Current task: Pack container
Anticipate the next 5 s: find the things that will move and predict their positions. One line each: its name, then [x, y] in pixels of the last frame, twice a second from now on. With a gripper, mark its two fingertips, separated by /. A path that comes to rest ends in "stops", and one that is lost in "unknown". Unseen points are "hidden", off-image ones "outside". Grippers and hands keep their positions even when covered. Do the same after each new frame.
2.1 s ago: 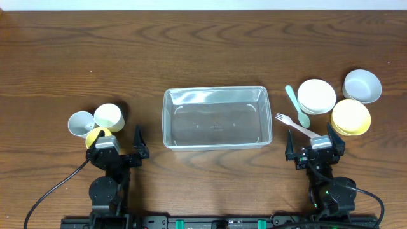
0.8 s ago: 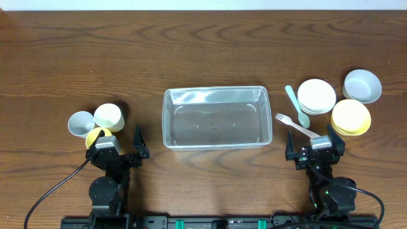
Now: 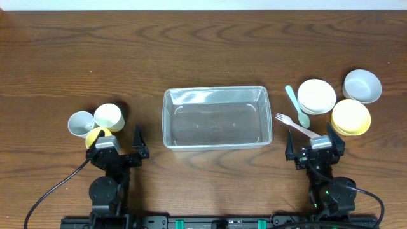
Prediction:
robot's left gripper: [105, 132]/[137, 127] [105, 132]/[137, 127] [105, 134]/[136, 128] [93, 119]/[129, 110] [99, 110]/[134, 102] [105, 113]/[136, 104] [116, 121]/[137, 115] [124, 120]/[131, 118] [127, 119]/[127, 119] [136, 93]/[137, 93] [190, 100]/[191, 101]
robot's right gripper: [289, 131]/[325, 124] [289, 131]/[325, 124] [288, 131]/[323, 126] [288, 120]/[323, 116] [283, 116]/[316, 113] [282, 119]/[314, 117] stops

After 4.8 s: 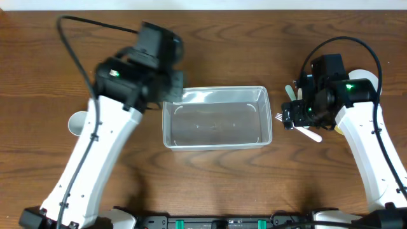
robot's left gripper: [170, 86]/[171, 86] [193, 110]/[194, 110] [193, 112]/[193, 112] [180, 109]/[196, 112] [156, 96]/[179, 98] [78, 126]/[101, 112] [102, 150]/[121, 137] [109, 153]/[121, 145] [114, 150]/[117, 148] [115, 148]/[115, 148] [162, 113]/[163, 113]

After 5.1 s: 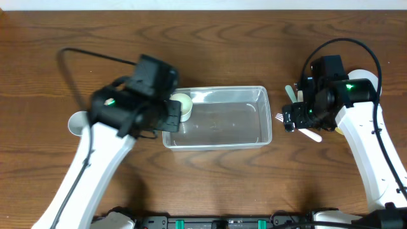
white cup: [180, 107] hidden hidden [190, 114] stops
grey cup: [84, 125] [84, 125] [84, 125] [84, 125] [84, 125] [84, 125] hidden [84, 125] [84, 125] [86, 128] [90, 132]
robot's left gripper: [170, 117]/[171, 118] [189, 124]/[190, 124] [188, 135]/[188, 135] [185, 135]/[187, 135] [178, 132]/[192, 136] [152, 102]/[174, 104] [73, 113]/[97, 100] [79, 126]/[100, 114] [86, 132]/[106, 120] [93, 127]/[100, 123] [98, 126]/[98, 126]

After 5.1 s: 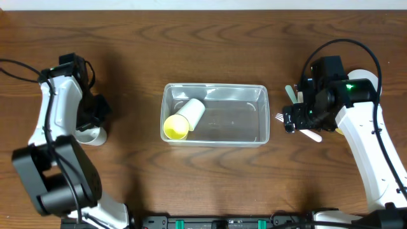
grey cup: [90, 132] hidden hidden [177, 122] [177, 125] stops
robot's left gripper: [100, 126]/[100, 125] [136, 110]/[136, 110] [182, 120]/[183, 120] [181, 123]/[186, 125] [176, 121]/[186, 124] [105, 103]/[121, 100] [104, 122]/[117, 117] stops
robot's right gripper: [285, 124]/[316, 122] [284, 124]/[316, 121] [284, 124]/[316, 121] [284, 124]/[316, 122] [284, 125]/[317, 122] [311, 97]/[351, 103] [317, 83]/[356, 88] [295, 83]/[326, 85] [292, 87]/[319, 89] [286, 94]/[312, 95] [291, 96]/[305, 97]

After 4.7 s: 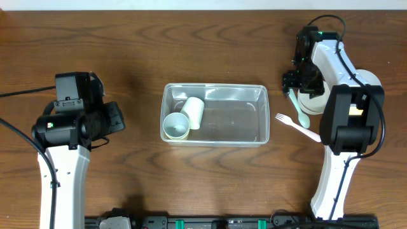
white bowl: [316, 97] [316, 96] [314, 91] [298, 68] [274, 79] [250, 106] [239, 119] [236, 120] stops
robot's right gripper: [287, 96]/[309, 97] [295, 96]/[301, 97] [299, 96]/[299, 96] [280, 64]/[280, 64] [238, 82]/[238, 82] [234, 114]/[234, 114] [228, 117]/[237, 113] [231, 117]/[238, 114] [237, 121]/[238, 120] [256, 110]/[257, 109] [254, 99]/[258, 98]

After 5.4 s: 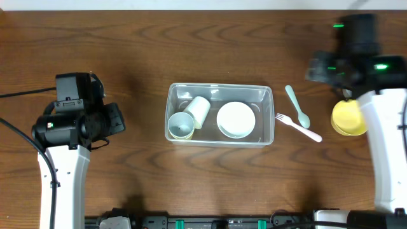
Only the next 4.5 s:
yellow bowl: [350, 118] [350, 118] [350, 120] [349, 124] [317, 96] [263, 89] [239, 102] [238, 112] [237, 120] [237, 120]
robot's right gripper: [316, 68]/[343, 75] [335, 99]/[360, 110] [325, 114]/[341, 121] [332, 118]/[332, 118] [310, 84]/[310, 84] [237, 104]/[237, 104] [224, 120]/[226, 119] [227, 118]/[231, 114] [279, 63]/[303, 61] [350, 68]/[375, 76]

